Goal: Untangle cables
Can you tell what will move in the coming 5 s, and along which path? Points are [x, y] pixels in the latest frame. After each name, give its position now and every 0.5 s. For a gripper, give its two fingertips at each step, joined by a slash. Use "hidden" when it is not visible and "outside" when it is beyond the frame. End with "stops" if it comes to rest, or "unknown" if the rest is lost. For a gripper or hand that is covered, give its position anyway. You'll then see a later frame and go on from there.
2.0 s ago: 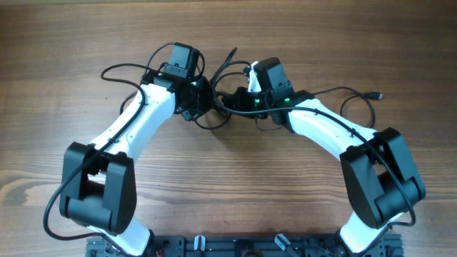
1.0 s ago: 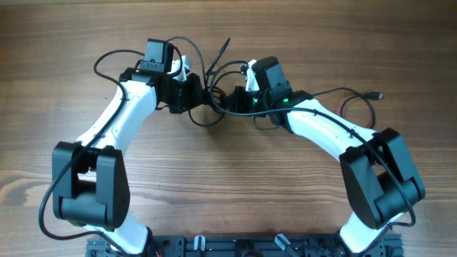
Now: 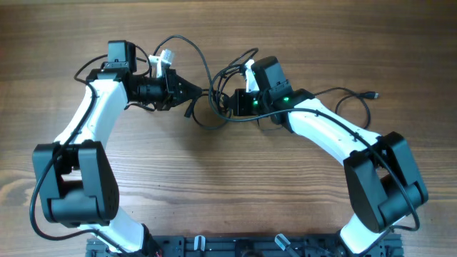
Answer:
tangled black cables: [230, 96] [229, 97] [227, 95] [230, 101] [232, 103] [233, 104] [233, 108] [232, 112] [230, 115] [230, 116] [232, 110]
robot's left gripper: [200, 91]/[200, 91] [183, 102]/[199, 90] [193, 103]/[212, 91] [195, 104]/[215, 89] [202, 101]/[222, 87] [201, 103]/[221, 88] [191, 104]/[209, 88] [188, 103]/[205, 88] stops
robot's right gripper: [231, 103]/[232, 103] [236, 105]/[236, 105] [228, 99]/[229, 99] [229, 95]/[229, 95] [230, 96]/[231, 97] [232, 130]/[235, 131] [235, 148]/[235, 148] [229, 116]/[233, 117] [224, 141]/[227, 142] [224, 151]/[228, 153] [230, 140]/[235, 142]

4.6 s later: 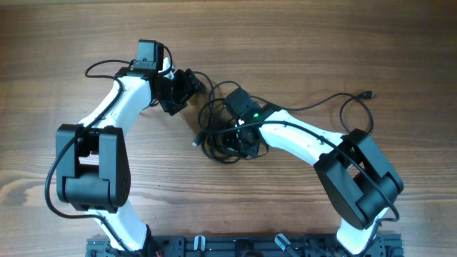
tangled black cables: [230, 116] [233, 109] [236, 101] [236, 95] [236, 91] [238, 92] [242, 95] [245, 97] stops
robot's right gripper: [225, 150]/[229, 152] [231, 137]/[236, 139] [237, 125]/[241, 127] [234, 116]/[242, 121] [233, 109]/[239, 113] [232, 105]/[238, 108] [247, 116]/[253, 118] [240, 100]/[246, 102] [244, 90]/[247, 91] [240, 96]/[244, 97] [238, 100]/[241, 99]

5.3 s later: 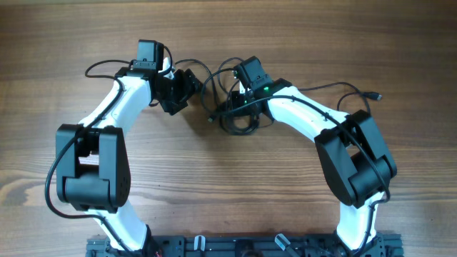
tangled black cables: [241, 101] [238, 105] [238, 106] [238, 107] [237, 107] [233, 102] [228, 97] [227, 96] [226, 96] stops
robot's left gripper: [188, 103]/[204, 88] [188, 103]/[204, 88] [188, 103]/[204, 88] [188, 103]/[204, 88] [189, 102]/[203, 89] [201, 95]/[201, 95] [211, 102]/[217, 96] [205, 103]/[211, 98] [203, 104]/[211, 97] stops
robot's right gripper: [232, 107]/[239, 106] [231, 113]/[236, 113] [234, 115]/[234, 115] [233, 118]/[236, 118] [232, 117]/[232, 117] [233, 100]/[233, 100] [225, 99]/[225, 99] [222, 98]/[223, 98] [219, 99]/[219, 99] [217, 100]/[217, 100] [212, 103]/[212, 103]

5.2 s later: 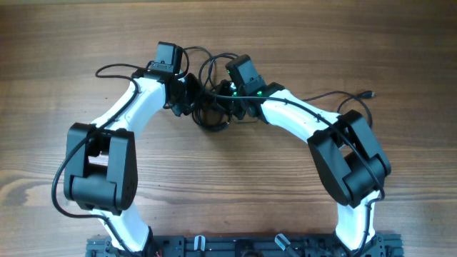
tangled black cables: [222, 97] [222, 97] [222, 97] [221, 98] [221, 97] [221, 98] [220, 101] [219, 102] stops
robot's left gripper: [200, 105]/[208, 97] [205, 108]/[212, 100] [201, 108]/[207, 102] [200, 109]/[207, 102] [200, 106]/[203, 103] [201, 104]/[201, 104] [197, 105]/[197, 104] [194, 104]/[194, 103] [188, 103]/[190, 101] [187, 105]/[191, 99] [185, 107]/[193, 97]
robot's right gripper: [211, 103]/[211, 103] [212, 102]/[212, 103] [211, 102]/[211, 102] [210, 103]/[211, 103] [207, 105]/[208, 105] [207, 106]/[207, 106] [211, 117]/[211, 117] [214, 118]/[214, 118] [218, 111]/[218, 111] [215, 102]/[216, 102] [216, 109]/[216, 109]

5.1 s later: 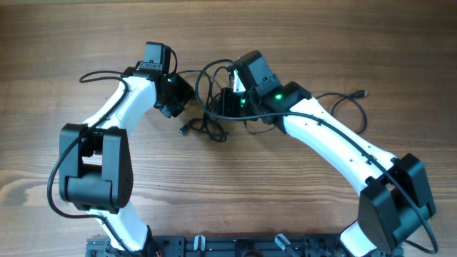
tangled black cables: [218, 106] [227, 100] [231, 95] [233, 95] [233, 94] [233, 92] [234, 91] [234, 88] [233, 91] [233, 95] [233, 96]
robot's left gripper: [184, 107]/[194, 96] [204, 90]/[204, 90] [217, 89]/[217, 89] [235, 97]/[235, 97] [227, 96]/[227, 96] [226, 96]/[226, 96] [223, 95]/[223, 95] [223, 95]/[223, 95] [222, 95]/[222, 95] [220, 96]/[223, 95] [202, 95]/[206, 93]
robot's right gripper: [216, 108]/[216, 108] [230, 98]/[230, 98] [240, 92]/[241, 92] [241, 91]/[242, 91] [246, 88]/[247, 88] [242, 79]/[242, 79] [236, 70]/[237, 71] [229, 60]/[230, 61] [250, 94]/[250, 94] [242, 99]/[262, 110] [238, 74]/[252, 82]

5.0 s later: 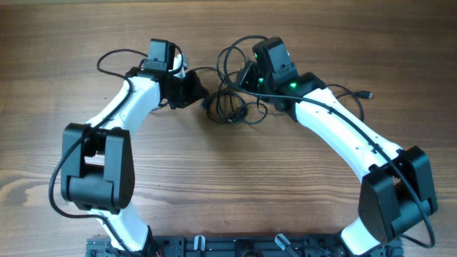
tangled black cables: [233, 96] [233, 96] [233, 96] [232, 97] [232, 97] [233, 96] [233, 97] [234, 97] [242, 94] [271, 79] [283, 81]
robot's left gripper: [202, 95]/[206, 93] [197, 96]/[204, 91] [197, 96]/[204, 91] [197, 96]/[203, 91] [197, 96]/[203, 92] [197, 96]/[204, 91] [193, 99]/[208, 88] stops
robot's right gripper: [238, 74]/[252, 82] [222, 84]/[236, 90] [210, 82]/[223, 85] [210, 85]/[218, 88] [219, 95]/[219, 95] [215, 65]/[215, 65] [218, 65]/[218, 65] [256, 64]/[256, 64] [277, 55]/[278, 56] [314, 8]/[314, 8] [295, 35]/[295, 35]

